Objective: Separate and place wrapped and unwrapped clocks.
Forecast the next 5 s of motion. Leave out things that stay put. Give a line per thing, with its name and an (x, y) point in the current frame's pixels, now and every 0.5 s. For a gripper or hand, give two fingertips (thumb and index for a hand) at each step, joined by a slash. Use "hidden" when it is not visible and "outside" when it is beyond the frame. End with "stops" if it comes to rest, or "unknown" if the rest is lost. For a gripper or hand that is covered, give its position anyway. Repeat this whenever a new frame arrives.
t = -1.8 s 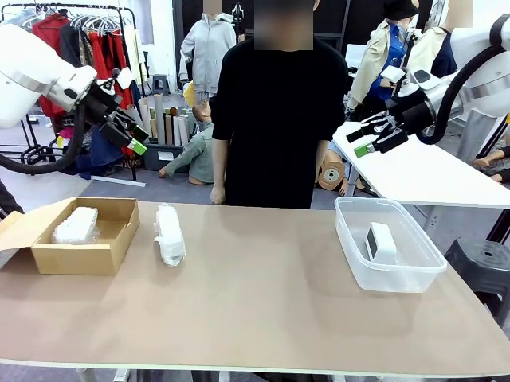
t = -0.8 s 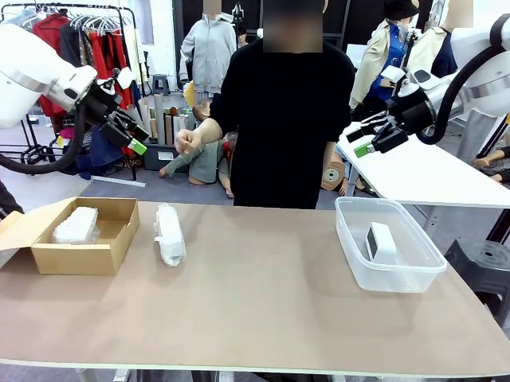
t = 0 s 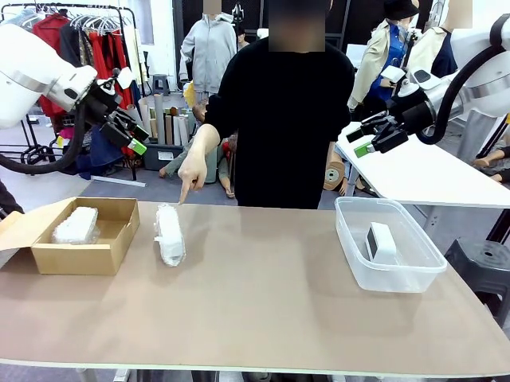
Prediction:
hand on the left: (197, 189)/(180, 204) (202, 187)/(185, 198) (206, 185)/(188, 194) (205, 183)/(186, 192) (204, 180)/(184, 189) (204, 178)/(182, 188) (206, 177)/(185, 187) stops
robot's left gripper: (144, 151)/(147, 137) (144, 151)/(147, 137) (144, 151)/(147, 137) (144, 151)/(147, 137) (143, 150)/(146, 135) (147, 141)/(148, 125) (157, 131)/(149, 117) (159, 132)/(146, 118) (160, 133)/(146, 119) (168, 150)/(145, 136) (178, 170)/(147, 160)

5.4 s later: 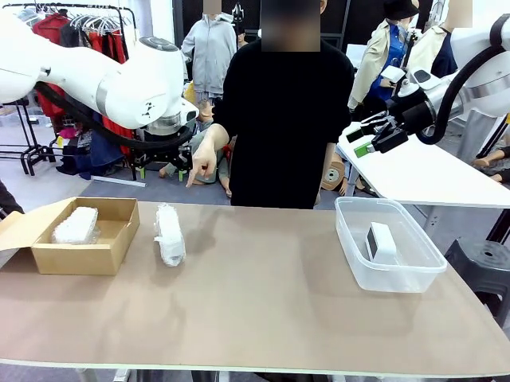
hand on the left: (206, 176)/(187, 187) (205, 176)/(186, 188) (205, 177)/(185, 189) (205, 177)/(185, 188) (206, 178)/(187, 188) (205, 180)/(187, 190) (206, 182)/(190, 190) (213, 188)/(206, 189) (226, 202)/(222, 201) outside outside
robot's left gripper: (179, 178)/(146, 176) (180, 186)/(147, 188) (181, 186)/(147, 189) (180, 190)/(146, 192) (179, 205)/(146, 211) (179, 214)/(147, 220) (179, 221)/(147, 227) (183, 223)/(152, 230) (182, 229)/(151, 236) (179, 232)/(160, 236) (180, 226)/(163, 229)

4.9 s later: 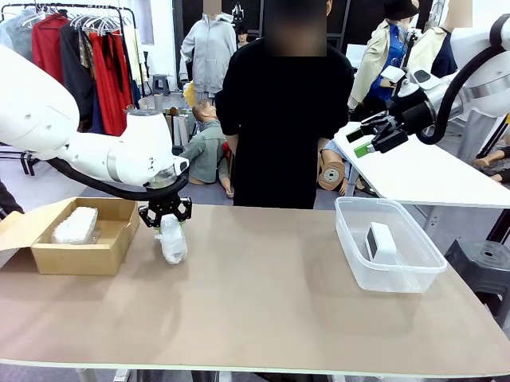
white bubble-wrapped clock: (172, 233) (180, 200) (189, 167) (197, 140) (200, 131) (201, 125) (202, 122) stops
robot's left gripper: (180, 229)/(163, 233) (185, 202)/(167, 203) (200, 166)/(182, 166) (212, 136)/(194, 134) (218, 120)/(200, 118) stops

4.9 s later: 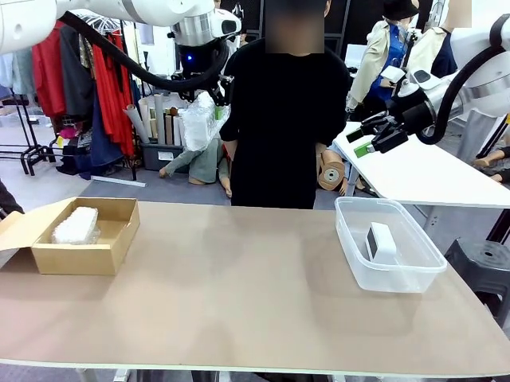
white bubble-wrapped clock: (202, 122) (194, 118) (154, 132) (124, 157) (105, 174) (104, 178) (102, 188) (98, 199) (100, 210) (105, 218) (105, 224)
robot's left gripper: (218, 118)/(200, 115) (212, 117)/(193, 112) (171, 131)/(150, 126) (138, 151)/(117, 147) (120, 168)/(99, 164) (121, 170)/(100, 166) (119, 182)/(98, 179) (112, 192)/(92, 190) (112, 203)/(93, 200) (116, 210)/(98, 208) (118, 217)/(100, 215)

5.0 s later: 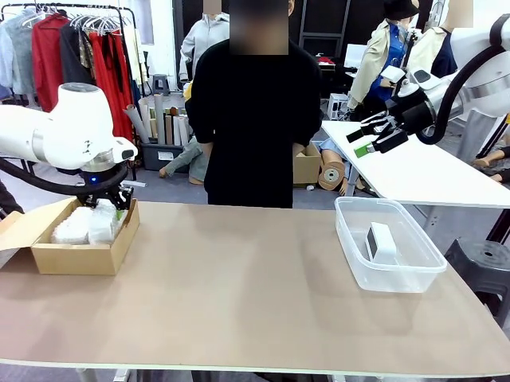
white bubble-wrapped clock: (105, 224) (103, 229) (102, 232) (102, 233) (102, 235) (104, 232) (105, 228) stops
robot's left gripper: (118, 217)/(100, 215) (116, 224)/(98, 223) (114, 229)/(96, 228) (114, 234)/(96, 234) (115, 236)/(97, 235) (121, 230)/(92, 229) (127, 218)/(95, 216) (126, 215)/(93, 213) (126, 215)/(94, 213) (126, 215)/(94, 213) (134, 219)/(103, 217)

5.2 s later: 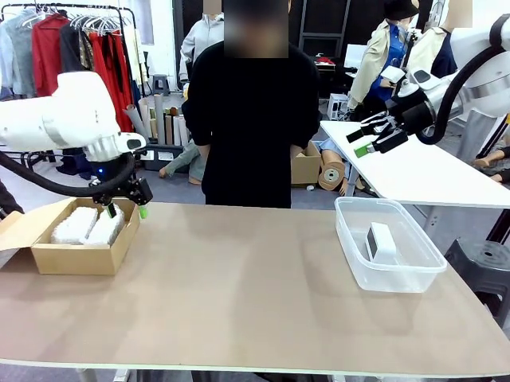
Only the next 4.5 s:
robot's left gripper: (143, 216)/(114, 215) (150, 188)/(128, 188) (164, 173)/(154, 167) (161, 180)/(153, 171) (162, 183)/(157, 171) (150, 175)/(157, 161) (136, 154)/(148, 142) (128, 147)/(141, 133) stops

